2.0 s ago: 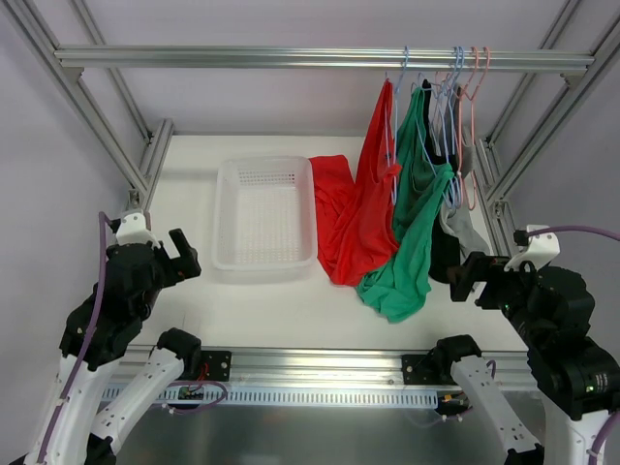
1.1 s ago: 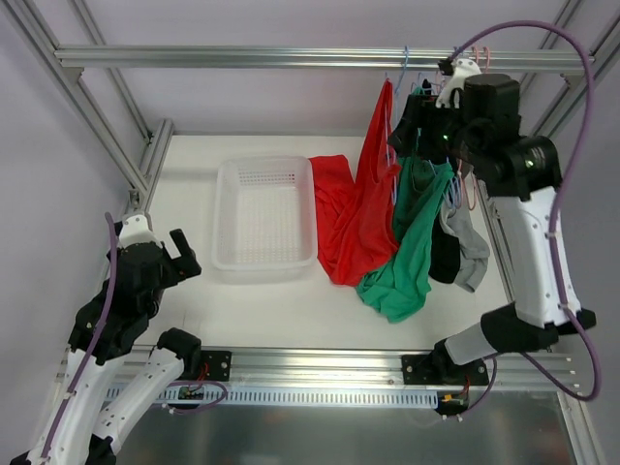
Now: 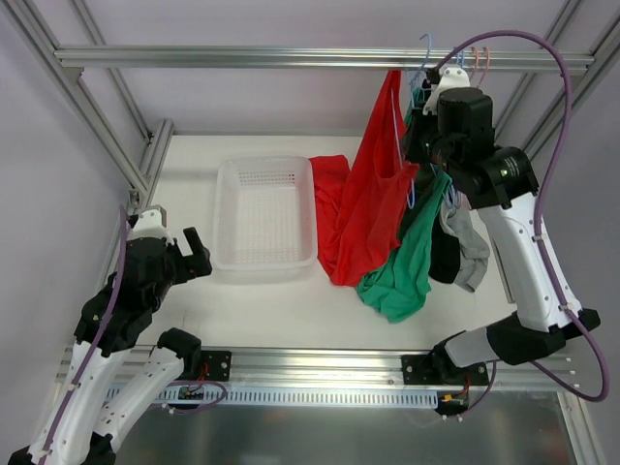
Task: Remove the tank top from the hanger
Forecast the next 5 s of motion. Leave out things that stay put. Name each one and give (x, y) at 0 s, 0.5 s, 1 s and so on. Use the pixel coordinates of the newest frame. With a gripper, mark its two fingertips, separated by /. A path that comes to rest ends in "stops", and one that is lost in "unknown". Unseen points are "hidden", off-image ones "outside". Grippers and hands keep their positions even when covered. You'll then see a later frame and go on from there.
red tank top: (363, 203) (370, 224) (378, 246) (382, 254) (386, 266) (385, 302) (364, 300) (365, 300) (362, 299) stops
blue wire hanger: (410, 121) (422, 191) (436, 235) (442, 243) (460, 270) (495, 281) (418, 187) (418, 173) (418, 167) (403, 145) (380, 115)
left gripper: (190, 229)/(133, 217) (287, 213)/(249, 187) (359, 198)/(335, 176) (372, 189)/(361, 177) (358, 179)/(353, 174) (322, 231)/(318, 222) (314, 326)/(313, 320) (319, 351)/(319, 345) (322, 337)/(322, 331) (327, 323)/(313, 306) (334, 309)/(298, 275)
right gripper: (407, 155)/(412, 158) (421, 226)/(425, 230) (438, 276)/(441, 280) (446, 287)/(449, 291) (472, 317)/(475, 322) (496, 333)/(498, 339) (409, 221)/(412, 225) (404, 200)/(407, 204) (400, 203)/(402, 207) (387, 177)/(391, 181) (371, 136)/(375, 140)

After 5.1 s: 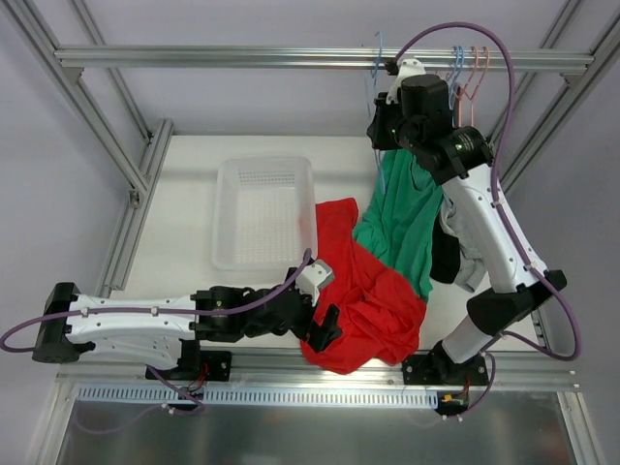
red tank top: (360, 298) (360, 298) (360, 299) (358, 299) (348, 292) (318, 246) (270, 171) (263, 197) (275, 215) (286, 217) (285, 216)
white plastic basket: (264, 215) (264, 215) (264, 215) (264, 215) (264, 215) (264, 215) (264, 215) (264, 215) (267, 215) (278, 217) (278, 217)
left gripper: (335, 307)/(295, 270) (339, 301)/(298, 264) (367, 269)/(322, 241) (361, 310)/(341, 292) (345, 285)/(337, 275) (318, 217)/(314, 211) (278, 133)/(273, 128) (269, 169)/(263, 165) (305, 195)/(298, 194) (313, 190)/(301, 189) (286, 152)/(250, 154)
right gripper: (369, 131)/(373, 135) (372, 145)/(380, 150) (392, 182)/(426, 196) (445, 252)/(482, 287) (443, 254)/(482, 288) (442, 253)/(481, 287) (436, 249)/(476, 282) (426, 251)/(465, 281) (418, 253)/(458, 281) (417, 254)/(457, 279) (426, 248)/(463, 272)

